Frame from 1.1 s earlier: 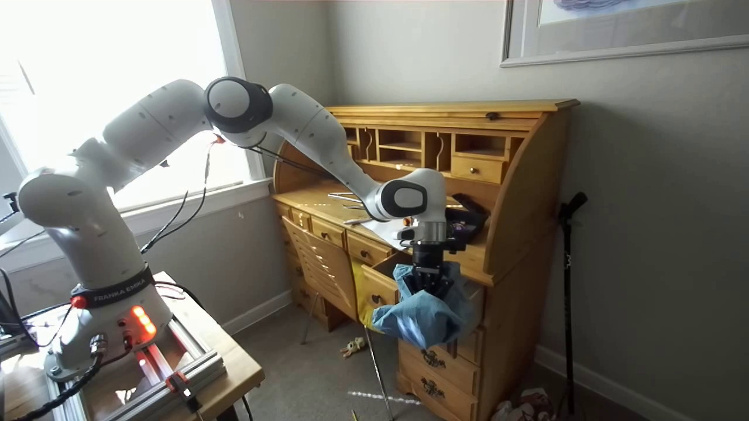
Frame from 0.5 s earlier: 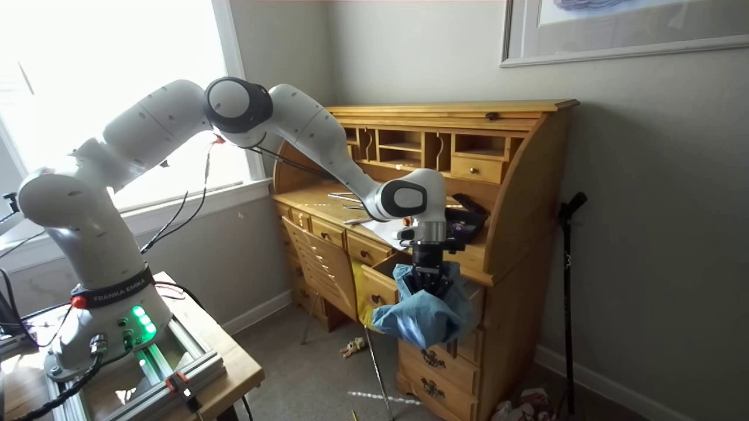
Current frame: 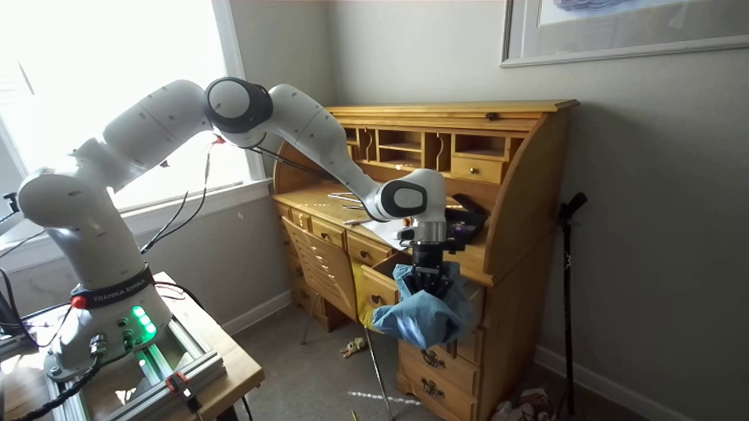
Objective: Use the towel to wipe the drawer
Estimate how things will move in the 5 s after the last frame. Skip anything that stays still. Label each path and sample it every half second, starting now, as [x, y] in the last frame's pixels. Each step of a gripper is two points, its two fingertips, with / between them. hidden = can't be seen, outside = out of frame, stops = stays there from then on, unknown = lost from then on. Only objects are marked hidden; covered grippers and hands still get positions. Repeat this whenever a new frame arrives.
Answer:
blue towel: [425, 309] [420, 302] [411, 296] [396, 288] [402, 292] [412, 299] [408, 297] [404, 295] [417, 301] [416, 277] [405, 241]
gripper: [429, 315]/[431, 316] [422, 303]/[424, 303] [419, 291]/[421, 291] [398, 280]/[400, 279] [407, 287]/[409, 287] [422, 297]/[425, 297] [398, 286]/[400, 285] [401, 286]/[403, 285] [426, 301]/[429, 300] [426, 258]/[428, 257] [413, 216]/[415, 215]

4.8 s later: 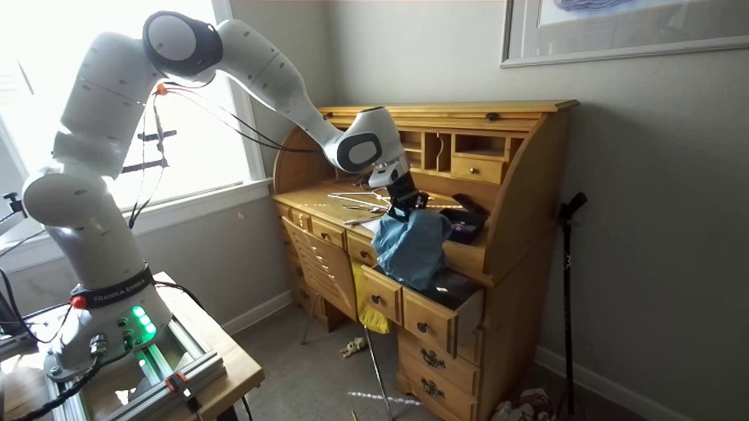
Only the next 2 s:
blue towel: [411, 248] [395, 230] [380, 212] [379, 228] [379, 234]
gripper: [418, 230]/[420, 229] [404, 200]/[405, 198] [385, 180]/[386, 178] [399, 207]/[404, 196] [418, 225]/[434, 205]

